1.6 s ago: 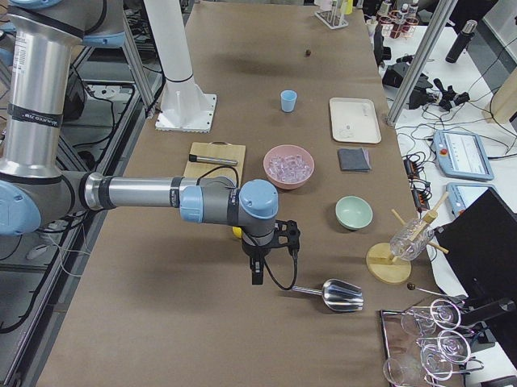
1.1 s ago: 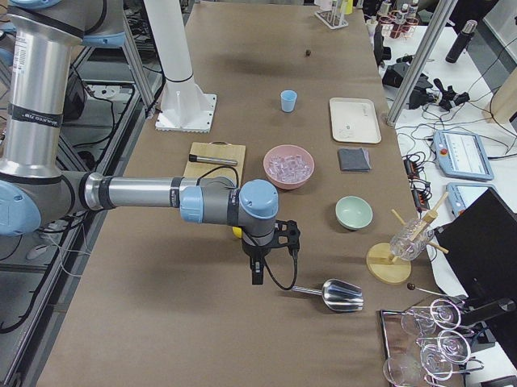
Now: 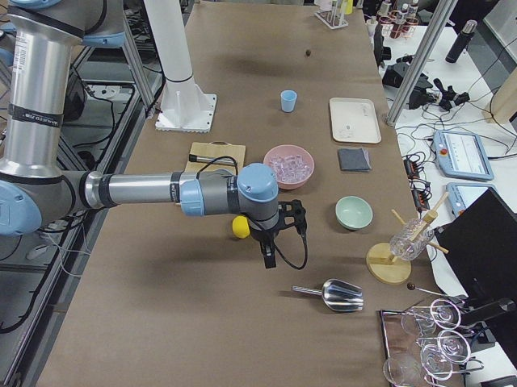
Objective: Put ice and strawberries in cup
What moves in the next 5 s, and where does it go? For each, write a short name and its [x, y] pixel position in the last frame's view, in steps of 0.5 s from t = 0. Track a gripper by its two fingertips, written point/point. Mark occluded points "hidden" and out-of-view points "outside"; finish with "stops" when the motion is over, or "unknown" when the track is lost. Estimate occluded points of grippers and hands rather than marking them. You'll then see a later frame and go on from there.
clear ice cube: [284, 168] [284, 168] [284, 168] [284, 168] [284, 168] [284, 168] [284, 168] [284, 168] [284, 167] [288, 160] [292, 145]
robot's right gripper: [266, 234]/[272, 261] [278, 215]/[283, 242] [290, 181]/[292, 204] [283, 155]/[284, 174] [280, 151]/[281, 167] [280, 158]/[281, 171] [282, 158]/[283, 169] [282, 161]/[283, 170] [283, 163]/[284, 168] [287, 159]/[288, 163] [294, 138]/[294, 142]

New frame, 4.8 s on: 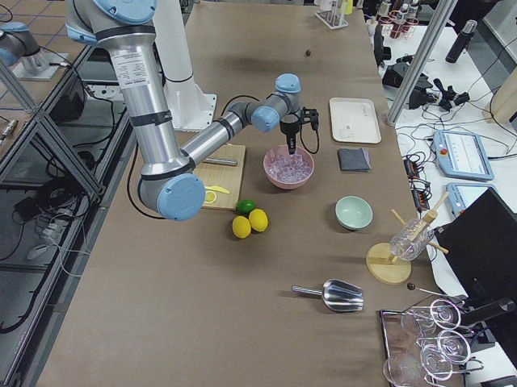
clear ice cube: [292, 153] [294, 133] [296, 113] hidden hidden hidden hidden hidden hidden hidden hidden
robot's right gripper: [292, 149]/[292, 153] [295, 121]/[294, 125] [296, 101]/[294, 104] [291, 92]/[289, 96] [288, 90]/[286, 94] [294, 85]/[286, 98] [295, 98]/[290, 112] [293, 127]/[292, 141] [286, 146]/[289, 161] [280, 157]/[284, 171] [271, 161]/[275, 172]

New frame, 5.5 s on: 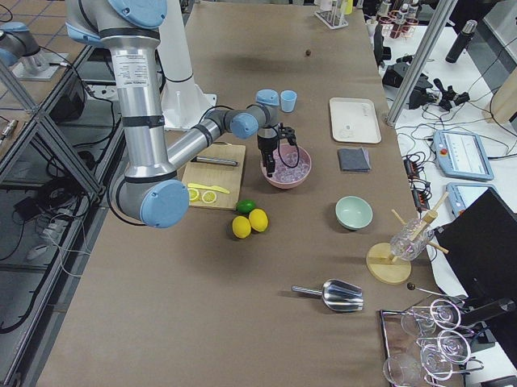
clear ice cube: [279, 174] [280, 174] [280, 173] [280, 173] [280, 173] [280, 174] [279, 174] [282, 170] [284, 152] [286, 128] [289, 108]
robot's right gripper: [266, 167]/[269, 177] [267, 172]/[268, 176] [270, 172]/[270, 172] [275, 168]/[276, 169] [278, 166]/[280, 172] [277, 169]/[279, 175] [277, 171]/[279, 177] [280, 168]/[281, 172] [285, 151]/[286, 155] [290, 121]/[289, 125] [292, 98]/[290, 102]

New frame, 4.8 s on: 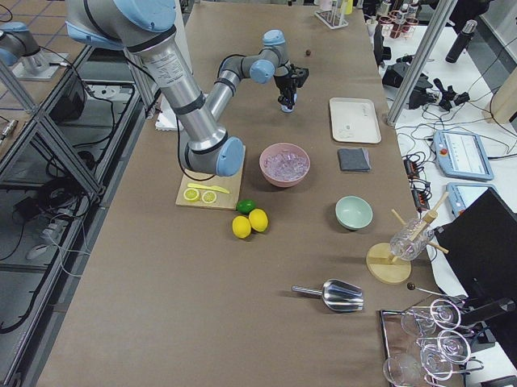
robot's right gripper: [292, 106]/[290, 110] [290, 92]/[287, 95] [290, 90]/[287, 94] [294, 88]/[287, 99] [293, 103]/[290, 116] [294, 123]/[296, 137] [290, 137]/[300, 148] [285, 146]/[299, 155] [285, 149]/[297, 157] [287, 151]/[298, 159] [288, 155]/[294, 159]

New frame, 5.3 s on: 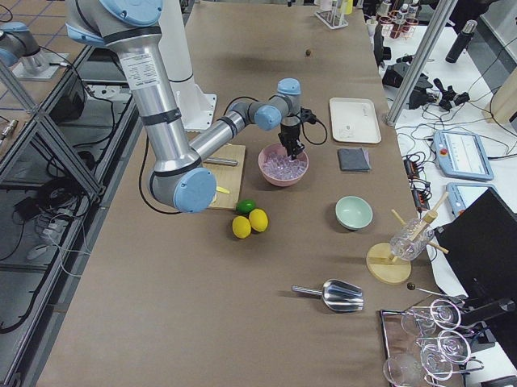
clear ice cube: [292, 157] [291, 144] [290, 130] [282, 99] hidden hidden hidden hidden hidden hidden hidden
robot's left gripper: [293, 1]/[289, 5] [293, 1]/[289, 5] [293, 1]/[289, 6] [293, 2]/[289, 7] [293, 2]/[289, 7] [293, 3]/[289, 7] [293, 3]/[289, 7] [293, 3]/[289, 7] [296, 5]/[293, 9] [302, 15]/[299, 21] [312, 30]/[309, 38]
robot's right gripper: [290, 156]/[293, 159] [291, 151]/[294, 154] [289, 119]/[290, 122] [282, 90]/[282, 94] [279, 80]/[278, 83] [290, 82]/[289, 85] [292, 83]/[292, 87] [293, 78]/[292, 92] [294, 102]/[296, 116] [304, 142]/[312, 157] [303, 190]/[313, 211]

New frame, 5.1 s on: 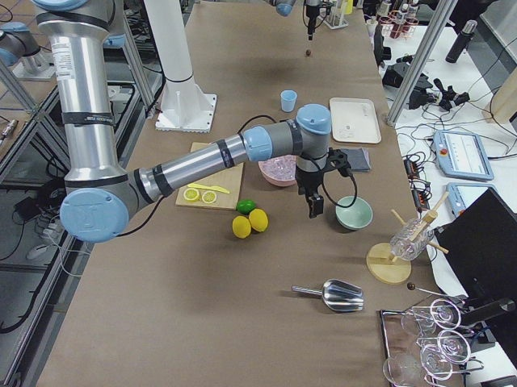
small red strawberry: [308, 53] [308, 53] [308, 53] [308, 53] [308, 53] [308, 53] [308, 53] [304, 62] [299, 74] [294, 83] [291, 87]
robot's left gripper: [313, 32]/[310, 40] [314, 39]/[311, 48] [311, 43]/[308, 52] [311, 45]/[308, 53] [310, 48]/[307, 54] [310, 50]/[308, 54] [310, 50]/[310, 52] [305, 59]/[305, 60] [298, 76]/[299, 77] [292, 86]/[293, 87] [289, 85]/[292, 88]
robot's right gripper: [301, 198]/[312, 219] [285, 228]/[294, 253] [277, 234]/[284, 261] [276, 235]/[283, 262] [276, 236]/[282, 263] [275, 236]/[282, 263] [273, 239]/[279, 266] [267, 245]/[272, 273] [262, 254]/[265, 283] [260, 258]/[262, 286] [259, 258]/[262, 286]

